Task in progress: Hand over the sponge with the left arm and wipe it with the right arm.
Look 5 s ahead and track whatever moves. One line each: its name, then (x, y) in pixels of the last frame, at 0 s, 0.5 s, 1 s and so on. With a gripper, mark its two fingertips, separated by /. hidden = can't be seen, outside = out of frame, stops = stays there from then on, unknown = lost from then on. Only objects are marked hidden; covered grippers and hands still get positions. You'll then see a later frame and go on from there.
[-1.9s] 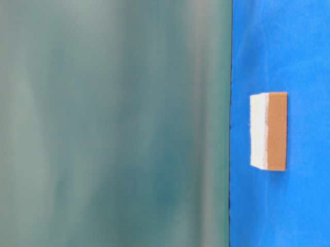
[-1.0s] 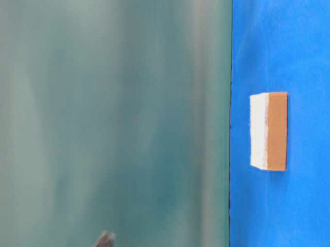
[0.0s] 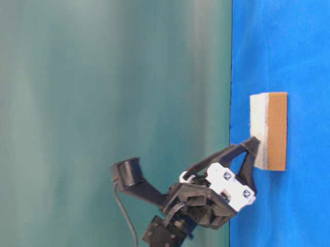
orange and white sponge: (269, 131) (269, 131) (267, 132) (232, 130) (183, 123) (184, 123) (186, 123) (187, 123) (196, 128) (201, 132) (202, 127)
left gripper: (257, 139)/(244, 143) (267, 140)/(257, 142) (273, 142)/(265, 143) (233, 142)/(228, 142) (183, 137)/(180, 138) (185, 137)/(181, 138) (186, 137)/(183, 138) (187, 138)/(183, 139) (191, 140)/(187, 141) (193, 142)/(187, 141) (184, 135)/(181, 135)
right gripper: outside outside outside outside outside outside (138, 84)/(141, 80) (149, 111)/(154, 107) (189, 124)/(190, 119) (197, 125)/(196, 121) (196, 119)/(195, 115)

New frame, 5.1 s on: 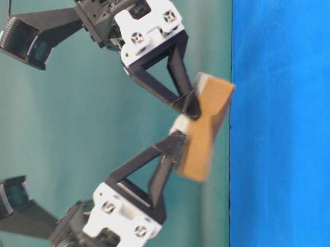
orange and white sponge: (202, 126) (218, 117) (291, 114) (310, 114) (290, 109) (290, 113) (313, 116) (319, 111) (281, 101) (289, 110) (329, 111)
left gripper: (183, 133)/(180, 134) (133, 200)/(127, 198) outside outside outside outside outside outside outside outside outside
right gripper: (196, 117)/(194, 114) (216, 108)/(213, 105) (289, 106)/(282, 104) (310, 109)/(303, 106) (287, 105)/(283, 103) (294, 107)/(289, 105) (317, 107)/(314, 105) (319, 102)/(316, 100) (278, 97)/(274, 95) (293, 104)/(288, 102) (329, 99)/(329, 97)

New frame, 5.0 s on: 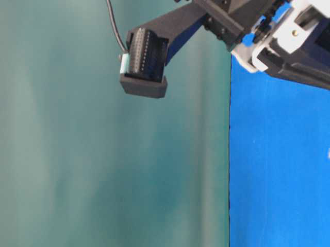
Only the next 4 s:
orange and white sponge: (329, 111) (317, 109) (308, 109) (307, 111) (307, 112) (309, 113) (312, 115) stops
right gripper: (329, 99)/(329, 97) (314, 102)/(311, 100) (305, 104)/(300, 102) (304, 106)/(298, 104) (311, 108)/(298, 104) (273, 102)/(262, 97) (203, 89)/(204, 84) (157, 72)/(161, 66) (125, 51)/(129, 45)

